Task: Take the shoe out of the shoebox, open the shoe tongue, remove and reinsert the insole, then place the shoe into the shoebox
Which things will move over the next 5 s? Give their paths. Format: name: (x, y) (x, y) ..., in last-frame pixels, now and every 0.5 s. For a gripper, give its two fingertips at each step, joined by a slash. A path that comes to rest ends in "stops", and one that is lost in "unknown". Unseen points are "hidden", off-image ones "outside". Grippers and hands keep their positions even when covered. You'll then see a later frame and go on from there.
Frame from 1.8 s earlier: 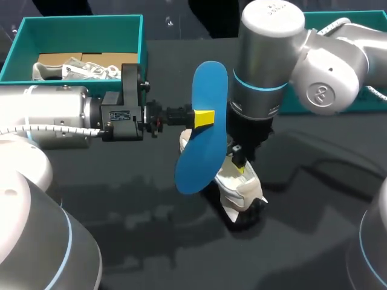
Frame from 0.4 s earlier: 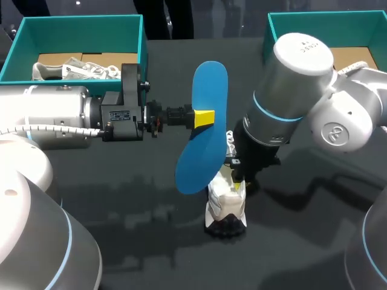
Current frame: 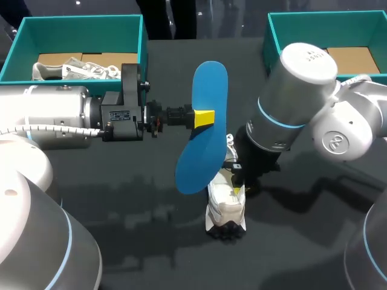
black and blue insole: (204, 130) (204, 130) (204, 130) (204, 130) (204, 130) (202, 119) (201, 117) (198, 117) (193, 121) (192, 116) (198, 114)
robot's left gripper: (213, 116)/(214, 117) (213, 116)/(214, 117) (213, 116)/(214, 117) (213, 116)/(214, 117) (213, 116)/(214, 117) (211, 110)/(212, 111) (205, 112)/(205, 114) (200, 124)/(200, 126) (201, 128)/(201, 130) (202, 131)/(202, 132) (209, 131)/(208, 132)
robot's right gripper: (235, 193)/(236, 193) (225, 194)/(245, 195) (220, 186)/(250, 192) (229, 188)/(258, 194) (239, 171)/(265, 181) (250, 160)/(272, 174) (263, 151)/(278, 169) (264, 136)/(276, 157) (268, 128)/(277, 150) (266, 115)/(274, 140) (258, 110)/(265, 135)

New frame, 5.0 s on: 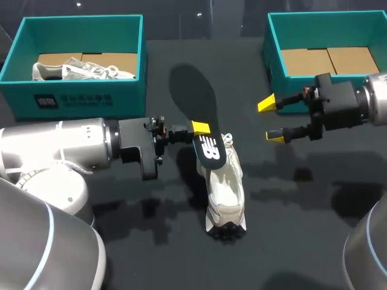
black and blue insole: (198, 114) (207, 122) (215, 128) (225, 128) (231, 129) (231, 130) (230, 130) (230, 137) (230, 142) (228, 151) (226, 158)
robot's left gripper: (209, 131)/(208, 132) (220, 141)/(220, 142) (224, 143)/(224, 144) (233, 141)/(233, 142) (239, 142)/(239, 143) (240, 144)/(239, 145) (239, 144)/(239, 145) (230, 132)/(228, 144) (209, 118)/(201, 143) (199, 102)/(184, 128) (195, 94)/(173, 118)
robot's right gripper: (258, 110)/(265, 135) (244, 104)/(252, 127) (237, 104)/(246, 127) (226, 112)/(236, 136) (226, 118)/(231, 132) (229, 121)/(231, 128) (229, 123)/(230, 125) (229, 127)/(230, 129) (229, 137)/(229, 138) (228, 145)/(228, 146) (226, 152)/(226, 153)

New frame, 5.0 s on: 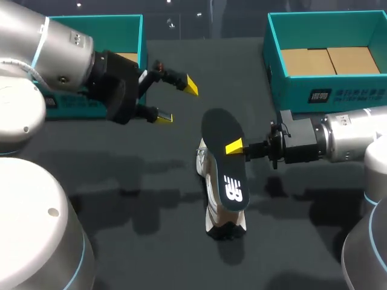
robot's left gripper: (195, 94)/(173, 118) (203, 77)/(175, 103) (224, 70)/(189, 92) (239, 70)/(200, 87) (240, 72)/(201, 85) (244, 76)/(205, 86) (255, 75)/(215, 83) (257, 68)/(217, 80) (233, 83)/(197, 102) (215, 90)/(184, 113) (205, 97)/(181, 124)

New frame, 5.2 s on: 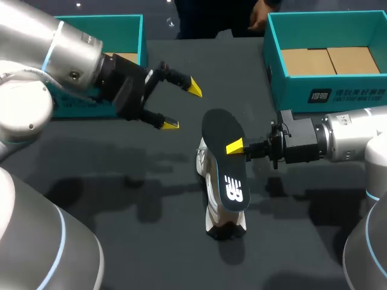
black and blue insole: (226, 158) (226, 158) (226, 157) (225, 156) (222, 153) (218, 151) (215, 152) (211, 153) (209, 155) (207, 157) (204, 160)
robot's left gripper: (199, 97)/(179, 125) (187, 98)/(176, 129) (178, 104)/(171, 134) (173, 108)/(170, 137) (183, 116)/(178, 143) (195, 124)/(192, 147) (206, 126)/(204, 140) (215, 129)/(213, 139) (217, 131)/(216, 139) (217, 136)/(217, 137) (210, 140)/(210, 142)
robot's right gripper: (226, 152)/(226, 153) (226, 152)/(226, 153) (226, 152)/(226, 153) (226, 149)/(226, 151) (223, 147)/(223, 149) (217, 144)/(217, 145) (211, 145)/(211, 146) (210, 145)/(210, 146) (211, 145)/(211, 147) (212, 144)/(212, 150) (228, 143)/(230, 162)

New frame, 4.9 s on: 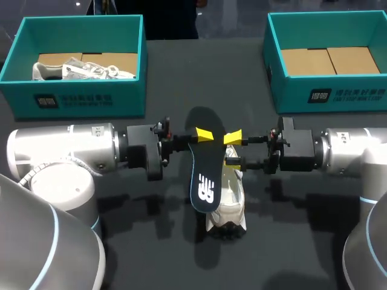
black and blue insole: (206, 159) (198, 164) (196, 166) (196, 172) (194, 189) (198, 205) (204, 212) (206, 211) (211, 206) (213, 196) (217, 194)
robot's left gripper: (212, 139)/(212, 140) (204, 146)/(203, 147) (202, 145)/(201, 146) (202, 150)/(201, 152) (198, 172)/(198, 175) (203, 192)/(203, 195) (209, 198)/(209, 200) (210, 200)/(209, 202) (214, 200)/(214, 202) (217, 193)/(217, 195) (219, 192)/(219, 194)
robot's right gripper: (224, 142)/(224, 160) (238, 145)/(243, 164) (239, 145)/(244, 164) (248, 160)/(253, 166) (262, 183)/(271, 170) (268, 205)/(280, 183) (261, 205)/(275, 185) (258, 208)/(272, 181) (262, 209)/(274, 181) (256, 211)/(269, 184) (254, 211)/(267, 184)

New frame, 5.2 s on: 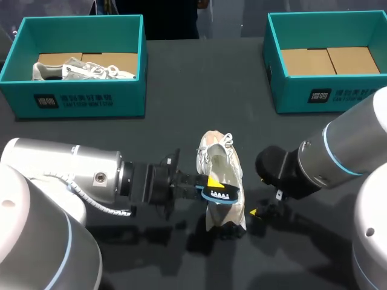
black and blue insole: (218, 193) (220, 195) (222, 196) (226, 194) (231, 189) (231, 186) (229, 184) (229, 185) (228, 185) stops
robot's left gripper: (222, 190)/(222, 192) (224, 193)/(224, 196) (227, 195)/(226, 197) (232, 194)/(232, 196) (237, 192)/(237, 194) (238, 191)/(238, 193) (234, 188)/(234, 190) (231, 188)/(231, 190) (232, 186)/(232, 188) (233, 179)/(234, 192) (234, 185)/(234, 190)
robot's right gripper: (254, 215)/(264, 186) (250, 214)/(255, 183) stops

